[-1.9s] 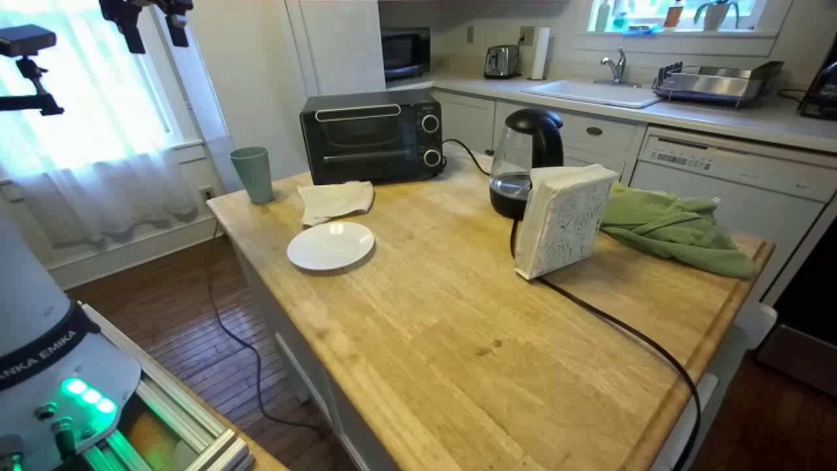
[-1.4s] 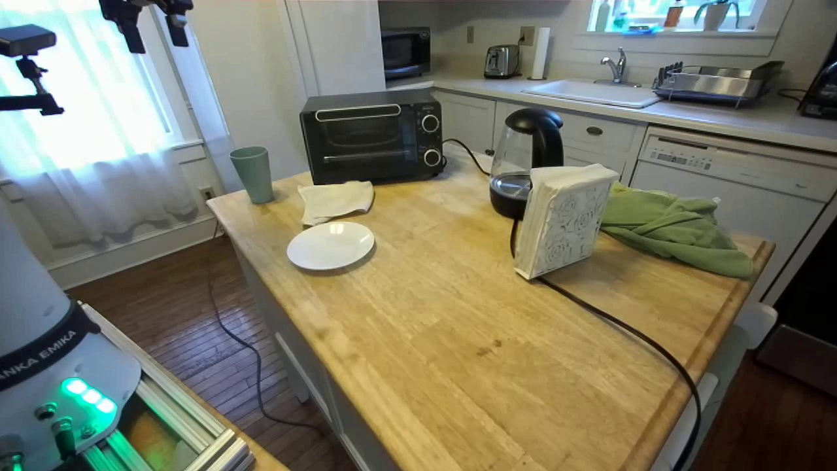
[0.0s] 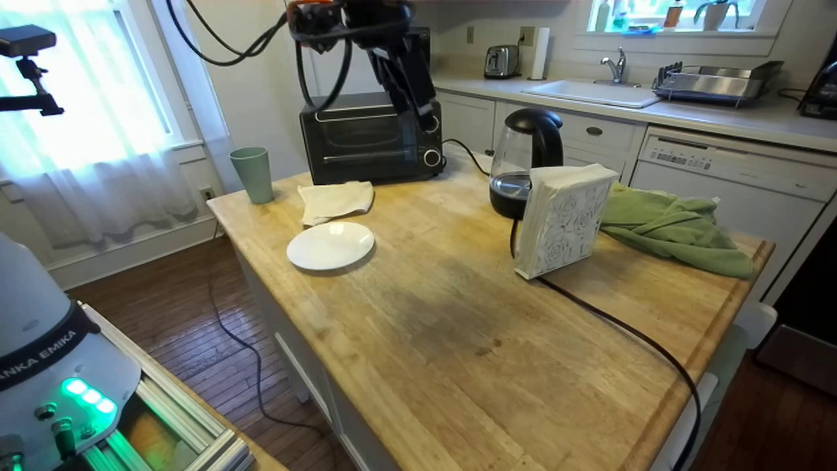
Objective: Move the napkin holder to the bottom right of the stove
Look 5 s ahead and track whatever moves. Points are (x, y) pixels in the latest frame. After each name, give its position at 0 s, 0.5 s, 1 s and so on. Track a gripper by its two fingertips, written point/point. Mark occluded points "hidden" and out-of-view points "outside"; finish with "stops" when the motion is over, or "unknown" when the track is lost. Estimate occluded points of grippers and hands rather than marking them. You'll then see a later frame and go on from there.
gripper: (427, 126)/(404, 111) (453, 162)/(430, 143) (454, 160)/(430, 140) (485, 186)/(462, 165) (519, 237)/(495, 214) (531, 263)/(504, 241) (540, 260)/(511, 237) (553, 262)/(523, 239) (537, 255)/(506, 234) (551, 247)/(516, 226) (560, 258)/(530, 236)

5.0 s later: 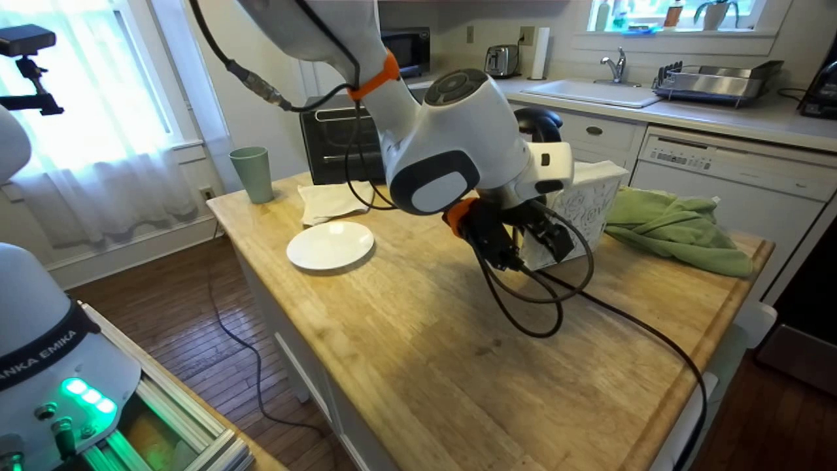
white napkin holder with napkins: (570, 215) (575, 206) (579, 197) (598, 191) (628, 231) (598, 293) (572, 301) (559, 296) stops
gripper: (560, 258)/(530, 236) (547, 254)/(531, 241) (551, 247)/(534, 234) (563, 246)/(545, 230) (575, 293)/(559, 270) (529, 357)/(528, 328) (496, 328)/(505, 303) (492, 329)/(509, 295) (479, 332)/(498, 288) (463, 315)/(470, 275) (447, 285)/(438, 246)

